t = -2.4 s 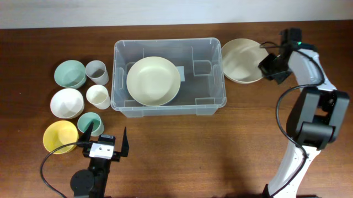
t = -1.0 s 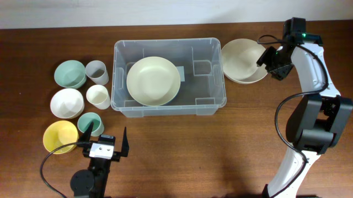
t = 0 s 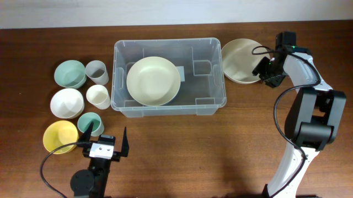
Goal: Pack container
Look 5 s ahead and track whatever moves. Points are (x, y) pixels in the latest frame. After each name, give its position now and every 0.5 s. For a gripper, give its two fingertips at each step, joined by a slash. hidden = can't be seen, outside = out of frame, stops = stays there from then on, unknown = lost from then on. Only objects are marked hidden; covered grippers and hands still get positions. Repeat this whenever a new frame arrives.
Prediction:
beige plate: (244, 61) (243, 63) (260, 59) (260, 43) (226, 34) (152, 66) (151, 74) (152, 76) (152, 77) (152, 77) (153, 80)
robot's right gripper: (255, 74)/(264, 82) (258, 78)/(258, 78) (272, 77)/(272, 77) (288, 65)/(288, 65) (234, 43)/(234, 43) (175, 69)/(175, 69) (176, 77)/(176, 77) (177, 76)/(177, 76) (176, 77)/(178, 77) (176, 78)/(176, 78) (173, 78)/(178, 79)

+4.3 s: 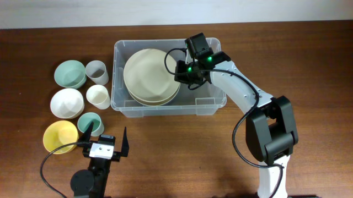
robot's right gripper: (177, 78)/(177, 78) (176, 78)/(176, 78) (170, 78)/(180, 80) (186, 68)/(198, 72) (267, 19)/(289, 33) (303, 64)/(326, 84) (303, 68)/(327, 87) (306, 69)/(331, 87) (311, 68)/(337, 86) (313, 70)/(339, 87) (314, 70)/(340, 88)

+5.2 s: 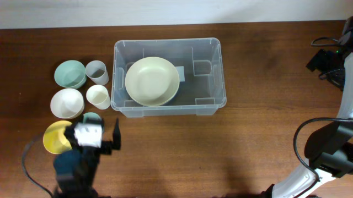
yellow bowl: (61, 137) (61, 137) (61, 137) (61, 137) (61, 137) (61, 137) (61, 137) (62, 136) (60, 138) (50, 141) (75, 98)
robot's left gripper: (83, 116)/(116, 119) (59, 76)/(93, 74) (46, 113)/(73, 94) (41, 139)/(58, 113) (51, 165)/(62, 139) (53, 162)/(61, 136) (57, 164)/(65, 138) (62, 158)/(66, 145) (63, 151)/(63, 150) (52, 160)/(52, 160) (26, 117)/(26, 116)

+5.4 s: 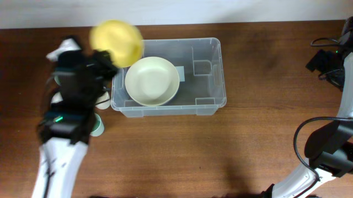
yellow bowl: (117, 43) (191, 61) (198, 68) (198, 76) (198, 80) (198, 80) (196, 81) (194, 80) (192, 80) stops
robot's left gripper: (106, 56)/(106, 55) (177, 65)/(177, 65) (183, 69)/(184, 69) (183, 76)/(184, 76) (184, 81)/(186, 81) (183, 79)/(187, 79) (181, 78)/(185, 77) (178, 77)/(190, 75) (180, 64)/(194, 63) (172, 55)/(191, 53) (68, 56)/(96, 39)

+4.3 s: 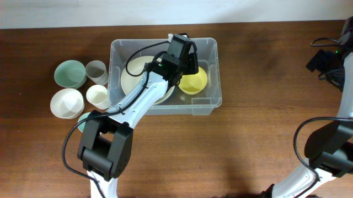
white bowl: (67, 103) (67, 103) (67, 103) (67, 103) (67, 103) (52, 108) (34, 113) (42, 97) (106, 84) (171, 72) (195, 70)
robot's left gripper: (180, 60)/(196, 59) (120, 45)/(147, 37) (34, 96)/(55, 70) (54, 121)/(65, 96) (60, 132)/(69, 109) (65, 123)/(66, 121) (44, 136)/(44, 136) (16, 84)/(16, 84) (149, 41)/(149, 41) (183, 68)/(183, 68) (180, 70)/(180, 70)

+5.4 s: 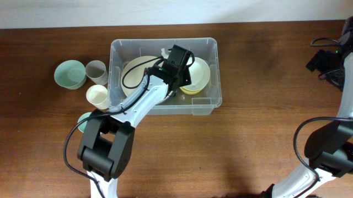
robot's left gripper: (179, 75)/(180, 75) (178, 76)/(181, 76) (178, 75)/(179, 75) (179, 73)/(179, 73) (183, 75)/(184, 75) (177, 74)/(192, 72) (118, 49)/(144, 39) (46, 81)/(62, 57) (64, 96)/(77, 74) (67, 95)/(74, 81) (66, 91)/(70, 83)

